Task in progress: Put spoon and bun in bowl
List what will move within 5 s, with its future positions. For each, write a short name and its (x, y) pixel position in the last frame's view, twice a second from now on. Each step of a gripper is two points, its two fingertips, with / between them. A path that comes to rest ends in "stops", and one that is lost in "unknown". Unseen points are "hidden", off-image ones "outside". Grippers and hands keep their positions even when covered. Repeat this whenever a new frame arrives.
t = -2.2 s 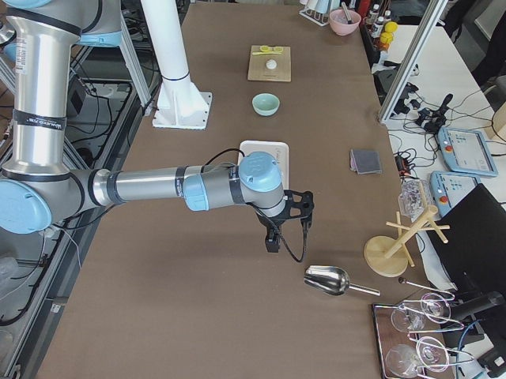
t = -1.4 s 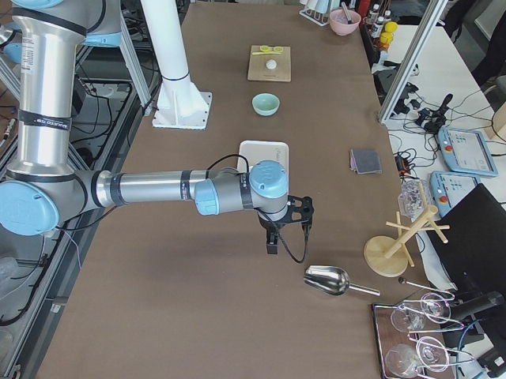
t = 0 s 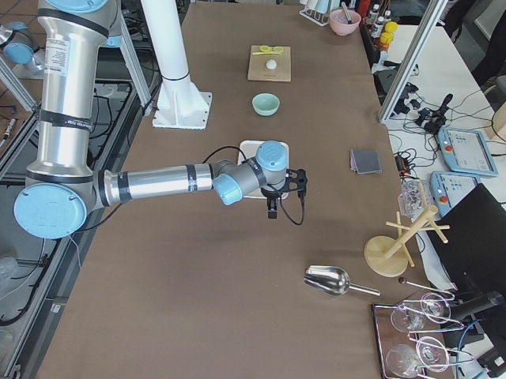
white spoon: hidden hidden hidden hidden hidden (266, 166) (273, 138) (272, 122) (270, 107) (270, 107) hidden
robot's left gripper: (279, 5)/(276, 7) (282, 26)/(280, 29) (280, 42)/(279, 46) (280, 44)/(279, 49) (280, 44)/(279, 49) (280, 44)/(278, 48) (279, 44)/(278, 48) (279, 45)/(278, 49) (277, 48)/(275, 52) (272, 57)/(270, 63) (269, 63)/(268, 67)
robot's right gripper: (273, 192)/(273, 215) (267, 174)/(266, 193) (263, 165)/(262, 180) (266, 167)/(265, 180) (267, 170)/(266, 178) (269, 168)/(269, 169) (277, 139)/(276, 140) (271, 110)/(270, 111) (271, 102)/(268, 105) (284, 97)/(272, 110) (289, 103)/(277, 117)

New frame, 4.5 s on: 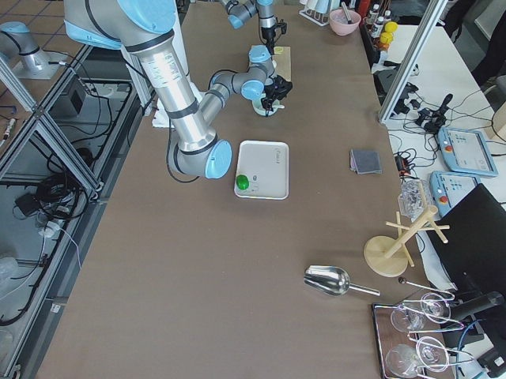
white round bun: (271, 64) hidden hidden hidden hidden hidden hidden (260, 104) stops
robot's left gripper: (272, 57)/(270, 63) (269, 63)/(268, 67) (270, 67)/(269, 68) (263, 85)/(262, 86) (257, 94)/(256, 96) (267, 83)/(264, 87) (283, 58)/(279, 64) (288, 22)/(283, 28) (280, 4)/(276, 10) (278, 3)/(274, 9) outside/(273, 6)
robot's right gripper: (284, 98)/(272, 110) (289, 103)/(278, 117) (291, 106)/(279, 120) (287, 122)/(275, 137) (287, 129)/(276, 144) (285, 133)/(275, 148) (280, 151)/(273, 168) (277, 183)/(273, 203) (272, 222)/(273, 248) (277, 235)/(280, 263) (289, 240)/(293, 267)

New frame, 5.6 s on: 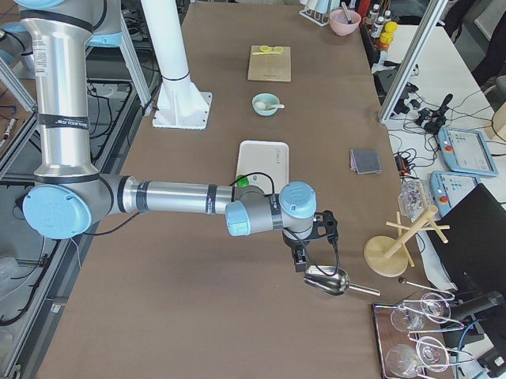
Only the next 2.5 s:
robot's left gripper: outside/(271, 1) outside outside outside stops
robot's right gripper: (296, 235)/(300, 262) (300, 232)/(304, 258) (296, 238)/(301, 265) (291, 249)/(296, 278) (293, 249)/(298, 277) (290, 253)/(294, 282)

